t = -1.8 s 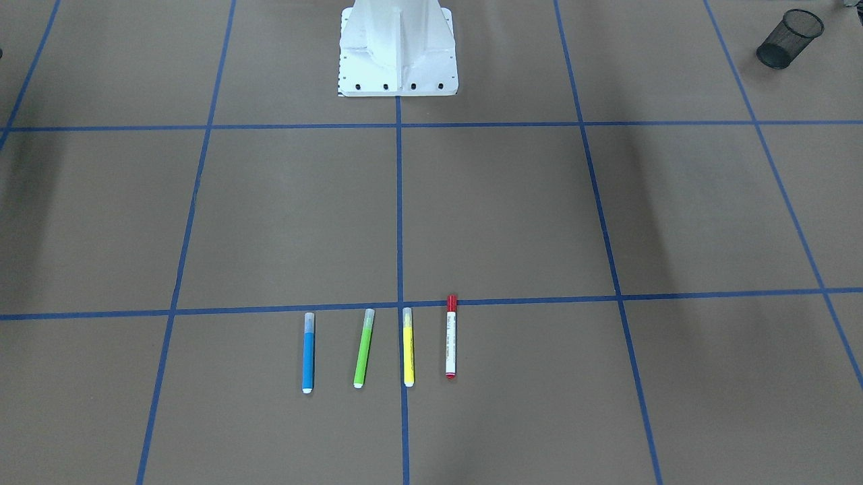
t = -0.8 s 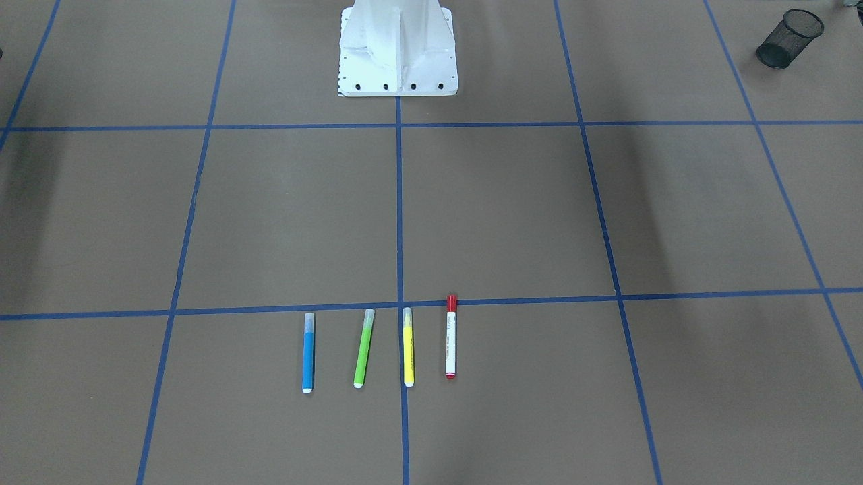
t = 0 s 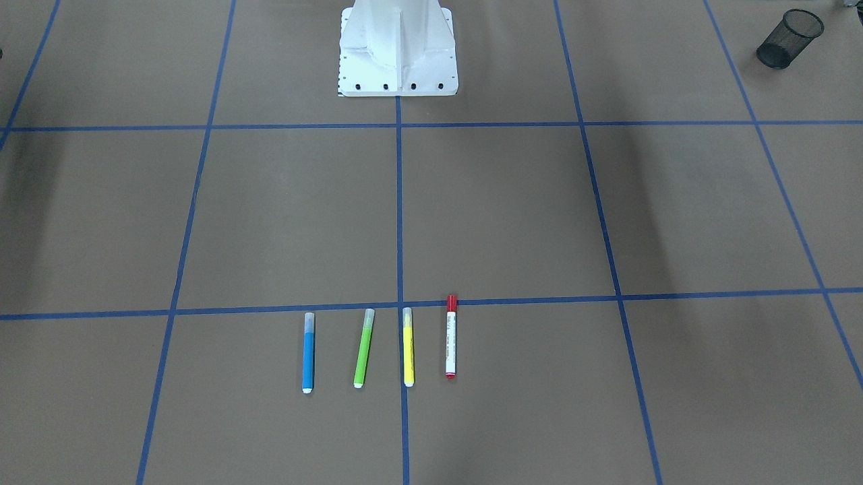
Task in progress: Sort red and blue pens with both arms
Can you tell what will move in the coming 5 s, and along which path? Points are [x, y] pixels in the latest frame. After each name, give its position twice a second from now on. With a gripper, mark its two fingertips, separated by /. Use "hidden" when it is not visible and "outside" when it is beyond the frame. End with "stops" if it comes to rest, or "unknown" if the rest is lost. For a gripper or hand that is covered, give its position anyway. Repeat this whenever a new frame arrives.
robot's left gripper: outside outside outside outside outside [849, 284]/[786, 272] [706, 316]/[645, 304] [553, 313]/[497, 311] [491, 317]/[438, 316] [477, 319]/[431, 317] [472, 317]/[430, 315]
robot's right gripper: outside outside outside outside outside outside outside outside [43, 270]/outside [97, 276]/[39, 283] [121, 280]/[63, 286]

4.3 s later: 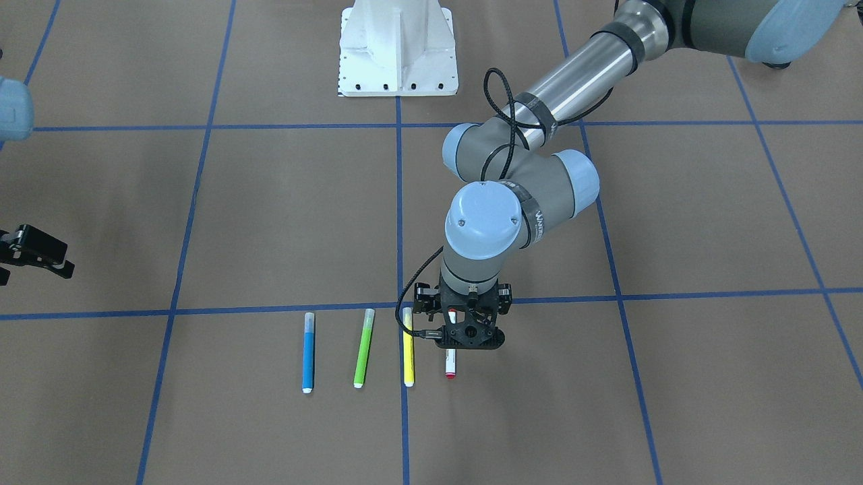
red and white marker: [450, 335] [450, 335] [450, 335] [450, 335] [450, 335] [463, 344] [477, 354] [540, 363] [576, 354] [608, 343] [627, 337]
robot's left gripper: [480, 317]/[432, 316] [475, 319]/[430, 316] [470, 317]/[432, 315] [465, 316]/[436, 315] [463, 316]/[441, 315] [457, 317]/[448, 316] [478, 329]/[469, 329] [534, 336]/[525, 336] [605, 318]/[595, 318] [620, 304]/[610, 304] [622, 304]/[612, 304]
robot's right gripper: [72, 274]/[13, 281] [113, 278]/[55, 284] [124, 282]/[66, 288] [124, 282]/[67, 288] [125, 283]/[67, 287] [125, 282]/[68, 287] [142, 285]/[84, 291] [236, 303]/[178, 308] [294, 324]/[240, 328] [320, 324]/[269, 328] [326, 325]/[280, 329]

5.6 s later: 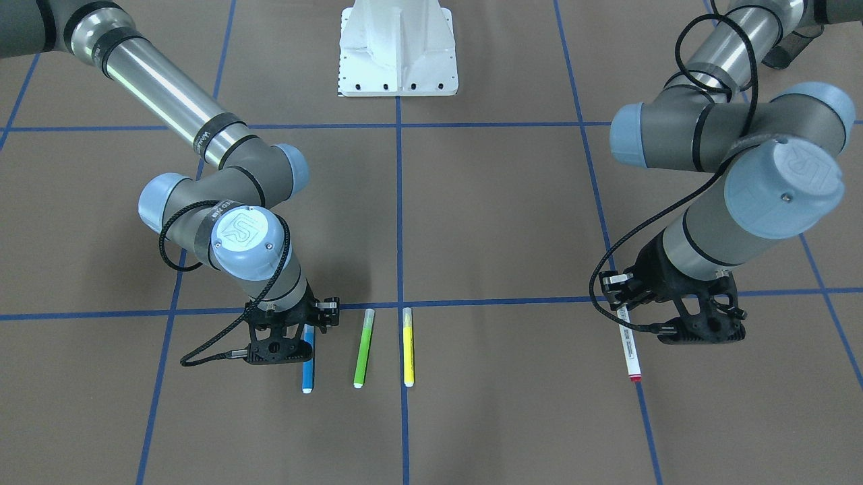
red and white marker: [627, 337] [627, 337] [627, 337] [645, 336] [679, 336] [701, 335] hidden hidden hidden hidden hidden
blue pen: [307, 353] [307, 353] [307, 353] [280, 352] [229, 349] [194, 348] hidden hidden hidden hidden hidden
robot's left gripper: [622, 304]/[612, 304] [621, 304]/[611, 304] [621, 305]/[612, 304] [623, 305]/[613, 305] [643, 304]/[633, 304] [720, 297]/[710, 296] [819, 247]/[807, 246] outside outside outside outside
robot's right gripper: [326, 330]/[287, 333] [322, 334]/[291, 336] [319, 336]/[299, 338] [319, 338]/[310, 339] [286, 333]/[275, 334] [158, 318]/[146, 320] [11, 271]/outside outside outside outside outside

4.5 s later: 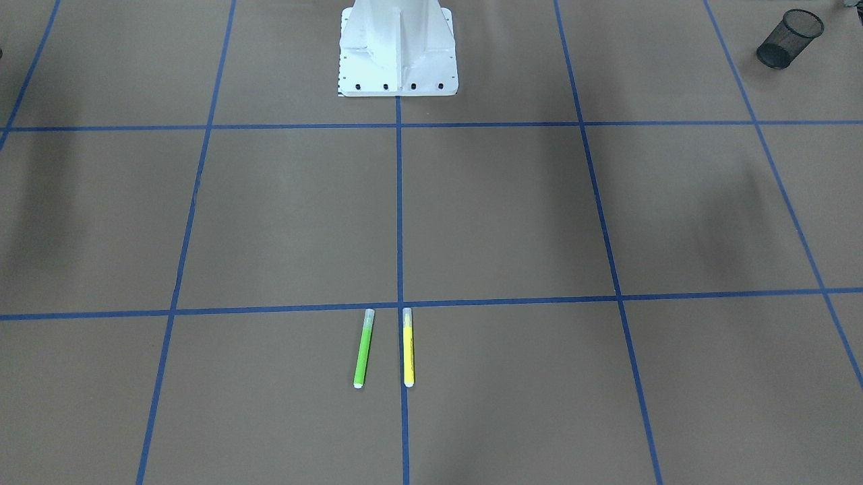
red and white marker: hidden hidden hidden hidden [811, 2] [807, 3] [800, 15] [793, 27] stops

